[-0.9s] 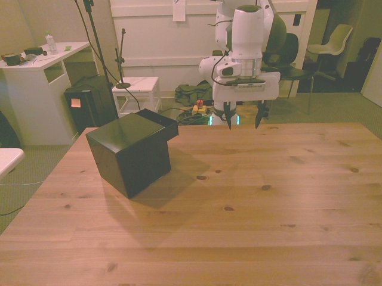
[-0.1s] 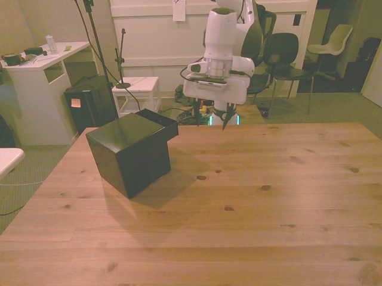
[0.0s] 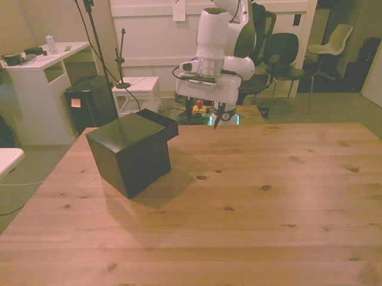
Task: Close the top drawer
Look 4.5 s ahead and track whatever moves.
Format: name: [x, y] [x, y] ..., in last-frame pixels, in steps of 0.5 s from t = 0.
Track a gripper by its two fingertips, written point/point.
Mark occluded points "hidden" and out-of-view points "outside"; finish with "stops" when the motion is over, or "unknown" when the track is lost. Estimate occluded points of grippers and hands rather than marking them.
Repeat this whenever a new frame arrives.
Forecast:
black top drawer: [153, 127] [153, 127] [153, 127] [153, 127] [153, 127] [151, 128] [147, 130] [142, 132] [138, 134] [138, 134]
gripper: [189, 121]/[211, 126] [171, 116]/[191, 122] [162, 116]/[182, 123] [161, 118]/[178, 124] [163, 118]/[172, 121] [160, 117]/[161, 117] [151, 116]/[151, 116] [142, 116]/[142, 116] [138, 117]/[138, 117] [134, 116]/[134, 116]

